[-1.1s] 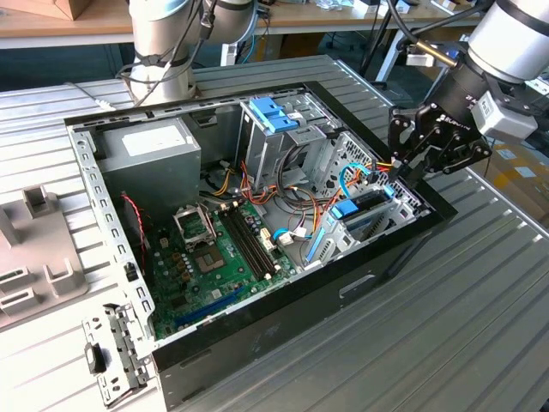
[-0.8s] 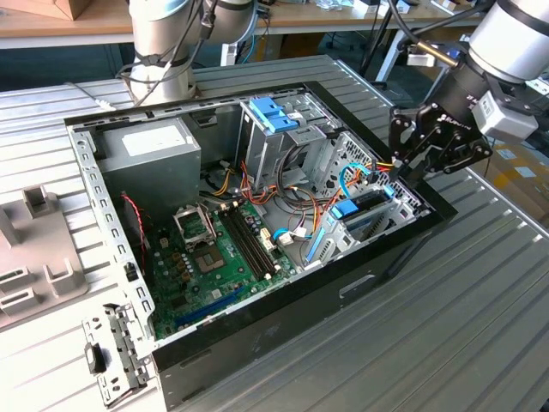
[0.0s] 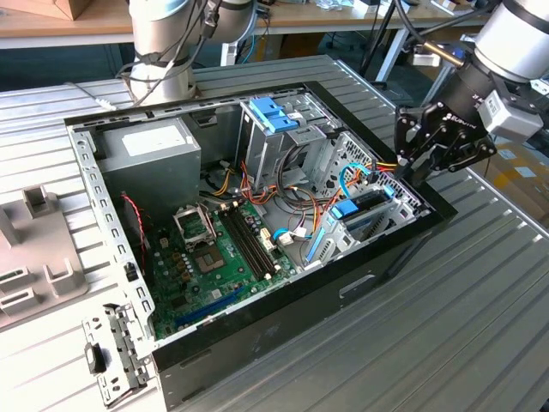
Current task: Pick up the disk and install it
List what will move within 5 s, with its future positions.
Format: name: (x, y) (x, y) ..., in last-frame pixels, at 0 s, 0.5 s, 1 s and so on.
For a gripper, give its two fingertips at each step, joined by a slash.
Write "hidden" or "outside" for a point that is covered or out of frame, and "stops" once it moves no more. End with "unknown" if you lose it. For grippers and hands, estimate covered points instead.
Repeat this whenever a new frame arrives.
gripper: (401, 171)/(417, 176) (403, 168)/(420, 173) (405, 165)/(421, 170) (403, 162)/(419, 167) (403, 161)/(419, 165) (403, 161)/(419, 166) (406, 162)/(415, 165) (408, 163)/(413, 164) (408, 163)/(413, 164) (409, 161)/(414, 162) (410, 159)/(414, 160)

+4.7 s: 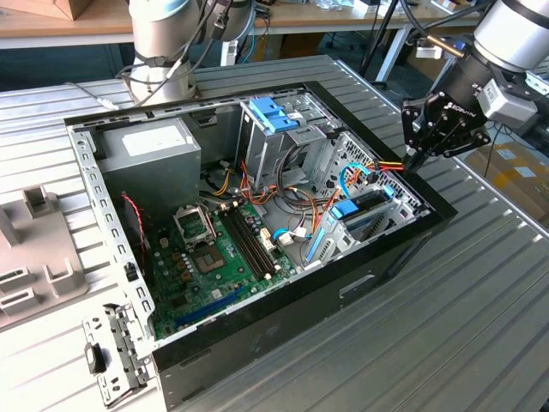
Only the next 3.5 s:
multicolored SATA power cable: (373, 168) (371, 169) (369, 170) (367, 170) (365, 171) (361, 173) (358, 175) (356, 177)
gripper: (410, 160)/(414, 161) (408, 159)/(413, 160) (405, 160)/(409, 161) (402, 162)/(406, 163) (398, 163)/(402, 165) (395, 167)/(400, 168) (393, 170)/(397, 172) (388, 173)/(392, 175)

